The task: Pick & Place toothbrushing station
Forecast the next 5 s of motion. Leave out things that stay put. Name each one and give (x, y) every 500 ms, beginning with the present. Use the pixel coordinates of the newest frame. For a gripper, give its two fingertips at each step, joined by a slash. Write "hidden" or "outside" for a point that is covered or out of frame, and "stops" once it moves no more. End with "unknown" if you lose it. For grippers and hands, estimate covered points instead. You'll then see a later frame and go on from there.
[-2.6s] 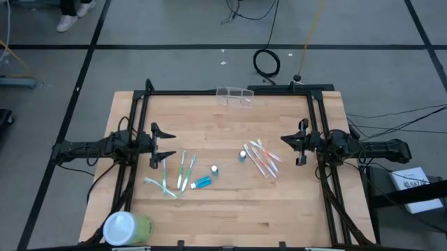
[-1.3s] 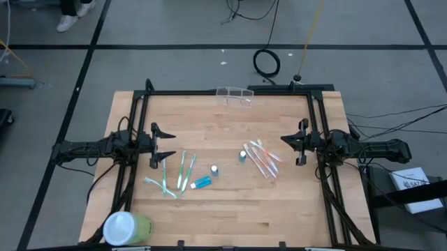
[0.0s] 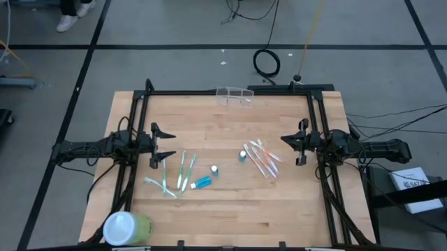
orange and white toothbrush: (265, 151) (265, 151) (265, 151) (265, 151) (265, 151) (265, 151) (265, 151) (267, 151) (267, 152) (267, 149) (263, 135)
robot's right gripper: (279, 141)/(279, 141) (279, 141)/(279, 141) (279, 141)/(279, 141) (280, 140)/(280, 140) (279, 141)/(279, 141) (265, 144)/(267, 135) (251, 148)/(254, 139) (251, 143)/(254, 136) (251, 144)/(253, 139) (252, 142)/(252, 141) (245, 132)/(245, 132)

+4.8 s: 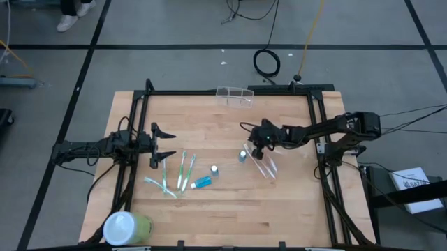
orange and white toothbrush: (266, 145) (258, 121) (249, 96) (245, 83) (246, 87) stops
robot's right gripper: (248, 139)/(248, 138) (243, 107)/(243, 106) (242, 71)/(242, 71) (243, 67)/(243, 67) (243, 75)/(243, 74) (242, 79)/(242, 79) (242, 78)/(245, 75) (245, 99)/(248, 94) (246, 117)/(248, 112) (249, 108)/(252, 104) (254, 117)/(256, 112)

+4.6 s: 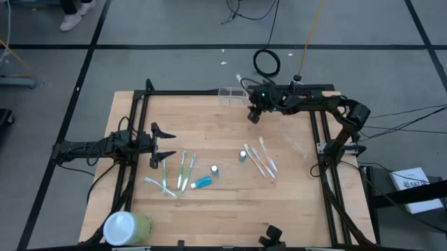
orange and white toothbrush: (267, 154) (267, 154) (267, 154) (267, 154) (268, 154) (269, 152) (266, 145) (257, 125) (252, 96) (250, 83) (249, 84)
robot's right gripper: (248, 107)/(250, 102) (257, 124)/(259, 119) (261, 138)/(264, 134) (258, 143)/(264, 137) (258, 143)/(263, 138) (258, 141)/(261, 138) (255, 135)/(255, 135) (246, 115)/(246, 115) (255, 80)/(255, 80) (248, 65)/(248, 65) (248, 70)/(248, 70)

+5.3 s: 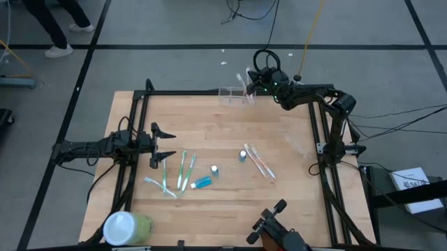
robot's right gripper: (248, 73)/(248, 73) (246, 75)/(246, 75) (242, 78)/(242, 78) (242, 79)/(244, 78) (241, 79)/(245, 75) (240, 85)/(243, 81) (244, 88)/(248, 84) (233, 94)/(235, 89) (232, 94)/(235, 91) (234, 86)/(237, 83) (236, 98)/(238, 94)

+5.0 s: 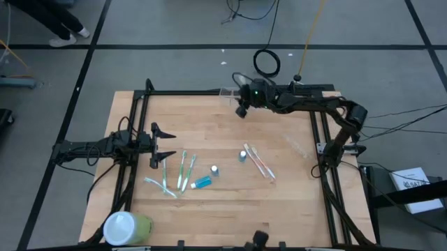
small blue toothpaste tube: (242, 157) (242, 157) (242, 157) (242, 157) (242, 157) (242, 157) (242, 157) (242, 157) (241, 149) (238, 139) (235, 127)
robot's right gripper: (236, 98)/(238, 94) (247, 117)/(249, 113) (250, 109)/(252, 106) (252, 105)/(254, 101) (251, 130)/(253, 126) (245, 157)/(247, 148) (240, 159)/(242, 151) (241, 156)/(243, 150) (241, 155)/(242, 151) (238, 146)/(239, 142) (235, 117)/(237, 113)

